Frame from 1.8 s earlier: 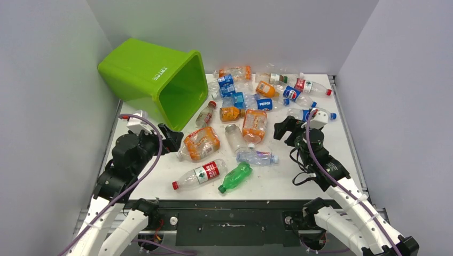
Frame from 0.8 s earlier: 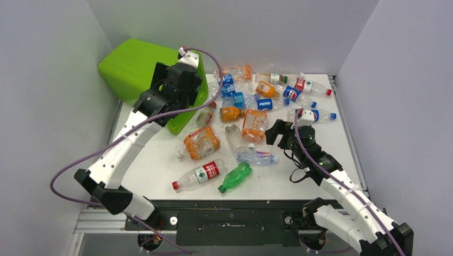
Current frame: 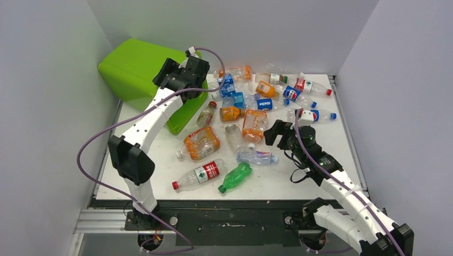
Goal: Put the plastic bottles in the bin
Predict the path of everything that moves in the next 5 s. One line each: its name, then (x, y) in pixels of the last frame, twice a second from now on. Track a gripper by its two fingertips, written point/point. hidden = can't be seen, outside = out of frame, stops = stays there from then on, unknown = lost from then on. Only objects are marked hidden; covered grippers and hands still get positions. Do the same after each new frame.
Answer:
green plastic bin: (156, 83) (156, 83) (156, 83) (162, 80) (168, 77) (169, 75) (170, 73) (165, 68) (161, 64) (160, 65) (161, 71)
robot's left gripper: (154, 80)/(169, 88) (157, 82)/(163, 86) (159, 80)/(163, 84) (166, 69)/(170, 72) (165, 65)/(169, 68) (160, 64)/(165, 67) (155, 68)/(160, 70) (125, 75)/(131, 74) (120, 77)/(125, 75) (124, 80)/(128, 77) (123, 88)/(128, 86)
robot's right gripper: (265, 132)/(284, 134) (265, 132)/(284, 134) (265, 132)/(284, 134) (265, 132)/(283, 134) (250, 123)/(265, 129) (224, 103)/(236, 110) (215, 97)/(219, 99) (202, 81)/(205, 82) (197, 68)/(201, 68) stops

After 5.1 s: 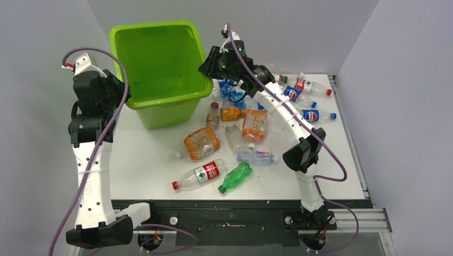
green plastic bin: (161, 72) (158, 73) (154, 74) (154, 76) (154, 76) (153, 76) (148, 75) stops
robot's left gripper: (123, 89)/(127, 86) (124, 87)/(128, 84) (119, 88)/(125, 83) (114, 89)/(127, 78) (116, 95)/(129, 83) (113, 98)/(133, 82) (115, 96)/(136, 82) (125, 90)/(150, 82) (183, 109)/(208, 118) (196, 152)/(216, 160) (202, 157)/(220, 164)
robot's right gripper: (199, 70)/(204, 71) (190, 70)/(203, 72) (192, 67)/(209, 72) (196, 68)/(212, 73) (189, 68)/(205, 72) (173, 73)/(186, 78) (157, 83)/(169, 88) (188, 95)/(203, 98) (251, 124)/(273, 125) (268, 146)/(287, 152) (267, 151)/(280, 163)

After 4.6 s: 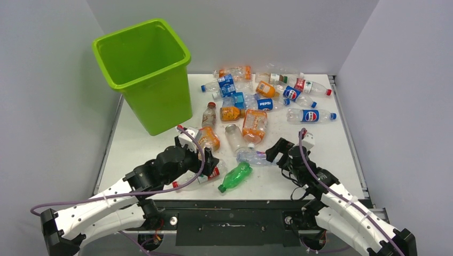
green plastic bottle: (236, 177) (236, 177) (236, 177) (236, 177) (237, 179) (237, 181) (236, 184) (234, 197) (236, 192) stops
clear bluish bottle with purple label: (256, 158) (256, 158) (256, 158) (256, 158) (260, 156) (264, 155) (248, 163) (245, 165) (243, 171) (242, 176) (242, 176)
robot's left gripper: (199, 151)/(218, 159) (201, 157)/(220, 163) (199, 154)/(218, 160) (199, 154)/(217, 159) (197, 154)/(216, 159) (196, 148)/(216, 152) (216, 121)/(234, 131) (208, 145)/(225, 151) (211, 155)/(228, 162) (230, 150)/(243, 166) (231, 157)/(239, 177)
robot's right gripper: (267, 151)/(284, 158) (267, 151)/(280, 163) (267, 153)/(279, 166) (266, 154)/(274, 163) (271, 157)/(276, 162) (284, 136)/(291, 140) (264, 132)/(266, 132) (258, 147)/(276, 149) (259, 158)/(276, 163) (261, 163)/(275, 172) (270, 160)/(284, 170)

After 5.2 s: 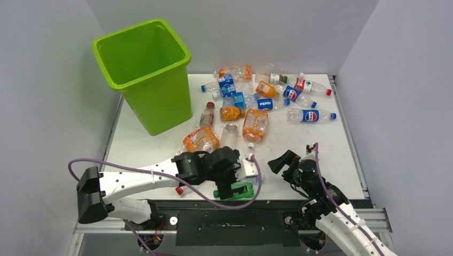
green plastic bottle: (235, 192) (235, 193) (235, 193) (247, 165) (227, 128) (219, 116) (216, 112) (215, 111) (230, 108) (236, 123) (233, 133)
robot's left gripper: (231, 169)/(236, 193) (232, 181)/(235, 204) (237, 184)/(239, 196) (247, 164)/(251, 174) (225, 120)/(229, 125) (219, 108)/(219, 110) (217, 108)/(217, 110) (215, 107)/(215, 108) (190, 104)/(206, 113) (223, 125)/(231, 154) (227, 119)/(227, 146)
robot's right gripper: (269, 163)/(284, 172) (267, 162)/(282, 170) (267, 160)/(283, 167) (271, 137)/(289, 138) (265, 136)/(278, 130) (243, 137)/(249, 127) (235, 133)/(240, 124) (231, 128)/(232, 125) (242, 125)/(247, 122) (249, 134)/(255, 131) (246, 139)/(252, 136)

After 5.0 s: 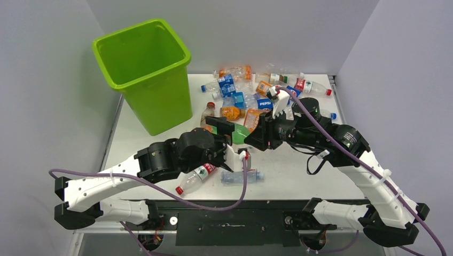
green plastic bottle: (233, 133) (231, 133) (235, 141) (240, 136) (244, 135) (246, 139) (248, 140) (246, 138) (172, 69) (156, 54) hidden
robot's left gripper: (226, 118)/(227, 145) (227, 124)/(227, 134) (232, 138)/(237, 150) (242, 137)/(246, 148) (244, 139)/(248, 148) (229, 127)/(238, 149) (241, 105)/(251, 118) (250, 118)/(253, 122) (156, 46)/(165, 46) (130, 24)/(139, 22) (141, 35)/(164, 30)
robot's right gripper: (246, 140)/(251, 136) (244, 138)/(251, 133) (255, 135)/(268, 119) (243, 137)/(252, 122) (235, 137)/(241, 126) (238, 140)/(244, 132) (240, 141)/(246, 133) (239, 141)/(246, 132) (250, 137)/(266, 124) (256, 133)/(277, 128) (261, 134)/(282, 131)

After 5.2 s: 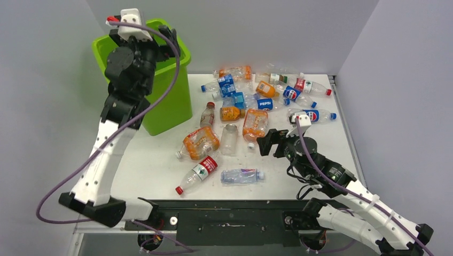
clear bluish bottle with purple label: (242, 176) (242, 176) (242, 176) (242, 176) (242, 176) (242, 171) (237, 163) (234, 170) (231, 157) (228, 139) (228, 128)
robot's left gripper: (143, 32)/(173, 30) (187, 127)/(209, 134) (191, 145)/(209, 151) (195, 149)/(213, 154) (197, 150)/(214, 155) (199, 147)/(217, 153) (223, 133)/(233, 153) (235, 151)/(239, 168) (239, 161)/(240, 165) (230, 128)/(231, 132) (233, 123)/(234, 127)
robot's right gripper: (258, 138)/(279, 135) (252, 161)/(271, 158) (257, 171)/(271, 179) (254, 165)/(266, 176) (259, 170)/(263, 174) (262, 159)/(266, 161) (249, 145)/(255, 143) (245, 147)/(249, 143) (242, 144)/(246, 139) (246, 155)/(256, 138) (228, 150)/(235, 138)

